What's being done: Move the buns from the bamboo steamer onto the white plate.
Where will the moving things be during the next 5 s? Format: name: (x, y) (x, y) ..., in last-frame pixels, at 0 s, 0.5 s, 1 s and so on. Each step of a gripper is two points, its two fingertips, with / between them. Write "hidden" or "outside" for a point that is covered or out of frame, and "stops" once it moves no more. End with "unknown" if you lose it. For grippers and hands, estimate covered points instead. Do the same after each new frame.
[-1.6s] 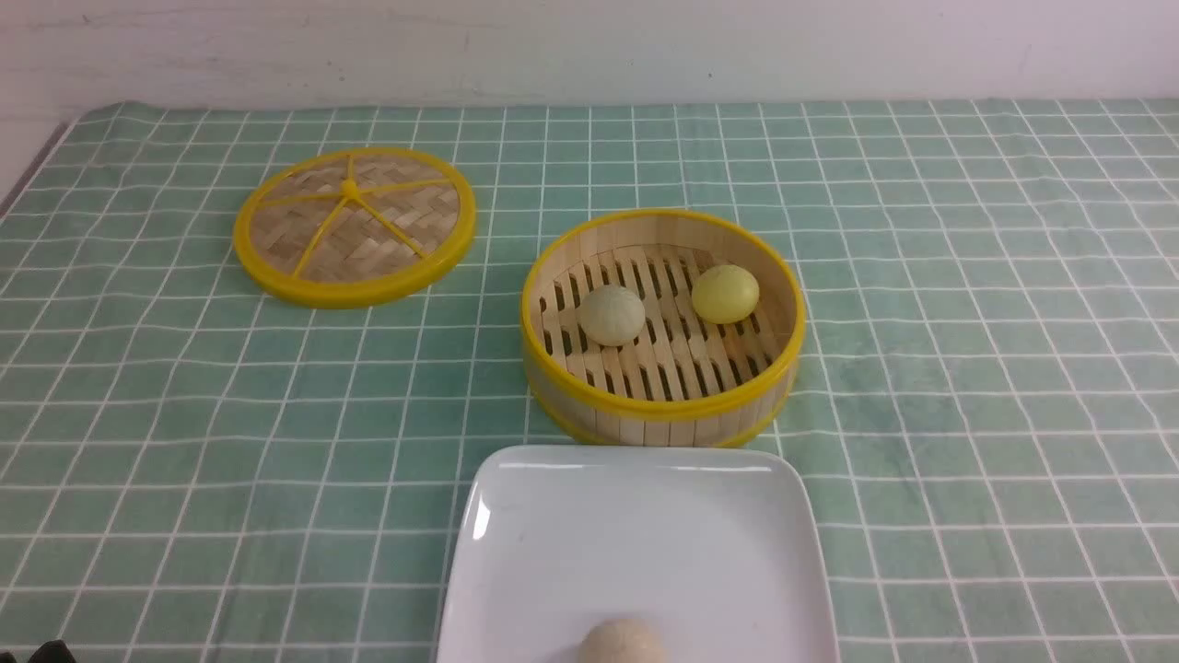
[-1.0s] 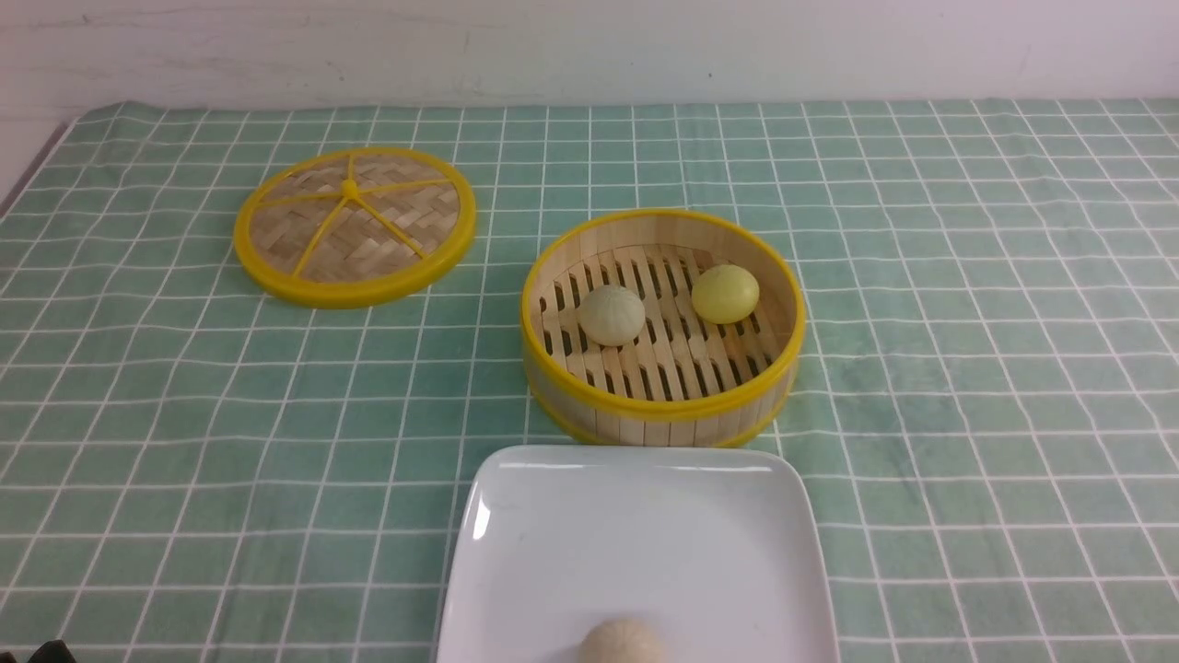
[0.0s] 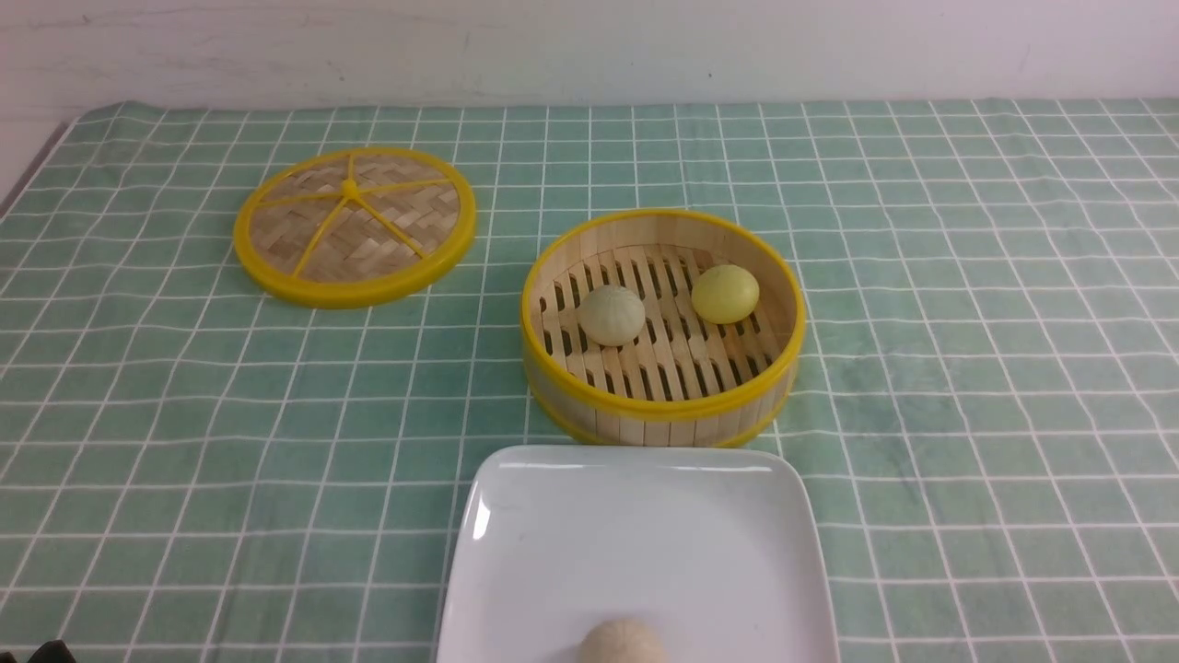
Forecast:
yellow bun: (724, 293) (724, 293) (724, 293) (724, 293) (724, 293) (725, 291) (727, 290) (742, 271) (779, 227) (746, 494) (702, 556)
robot's left gripper: outside outside/(69, 661) outside/(147, 634) (71, 565)/(95, 542) outside outside outside outside outside outside outside
robot's right gripper: outside outside outside outside (1133, 602)/(1136, 602) (804, 432)/(807, 431) (688, 292)/(724, 273) (700, 287)/(734, 269) (776, 200)/(780, 198) (739, 469)/(744, 466) (678, 548)/(720, 525)

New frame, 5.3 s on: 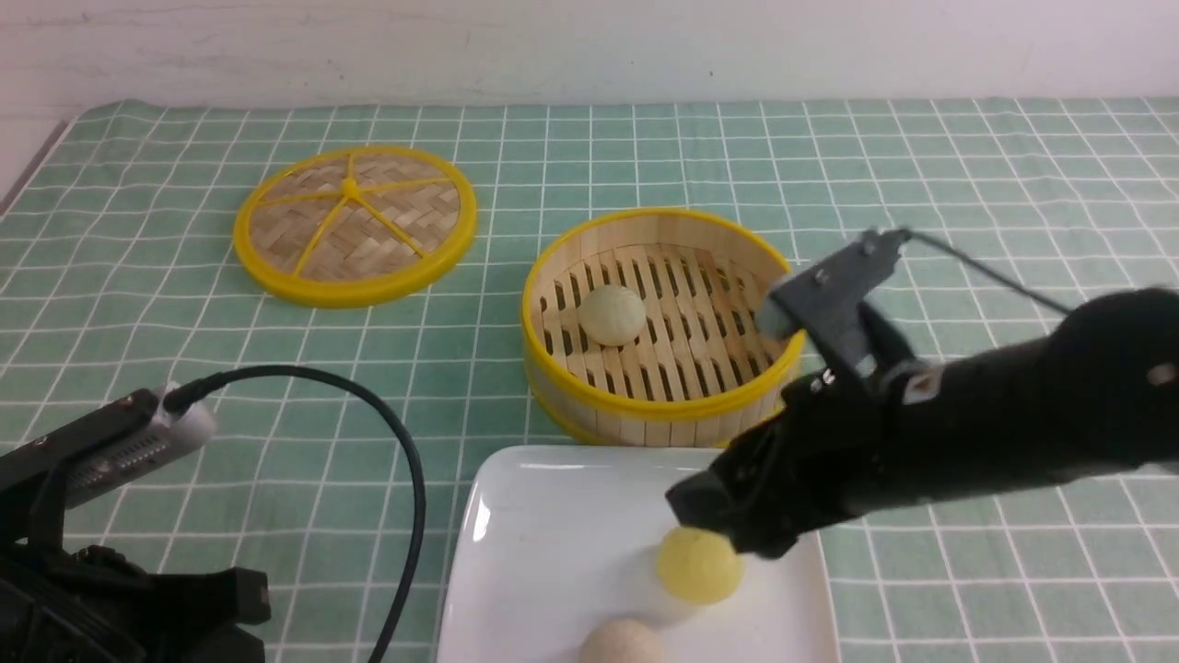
off-white bun: (612, 315) (612, 315) (612, 315) (612, 315) (612, 316) (596, 300) (509, 206) (499, 340) (554, 541) (567, 552) (571, 554)
robot's left gripper: outside/(251, 661) (234, 628)/(250, 621) (371, 398)/(371, 398) (607, 253)/(626, 250) (574, 284)/(628, 286) (598, 305)/(616, 306) (561, 114)/(566, 115) (474, 382)/(480, 382) (573, 522)/(602, 529) (563, 434)/(640, 447) (593, 435)/(605, 437)
robot's right gripper: (675, 519)/(733, 471) outside outside outside outside outside outside outside outside outside outside

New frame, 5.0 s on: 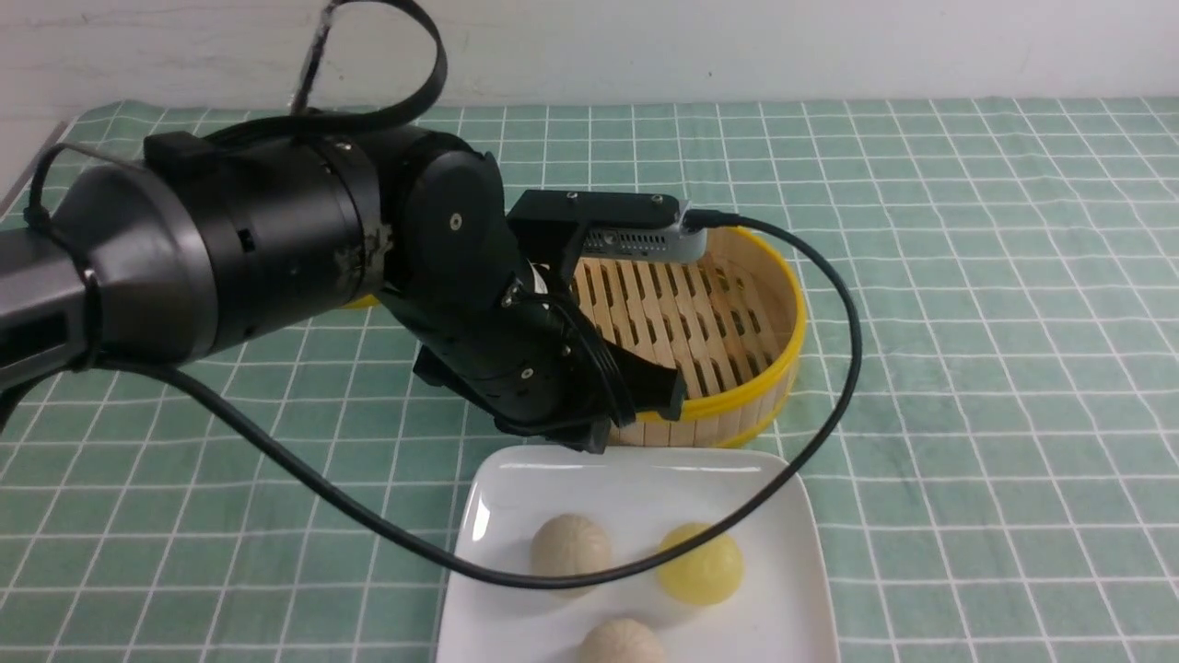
robot's left gripper: (593, 435)/(605, 437) (599, 436)/(599, 436) (596, 440)/(599, 440) (595, 407)/(599, 407) (430, 247)/(434, 248) (100, 489)/(106, 491) (239, 490)/(245, 492) (243, 515)/(251, 518) (103, 615)/(116, 614) outside/(23, 661) outside

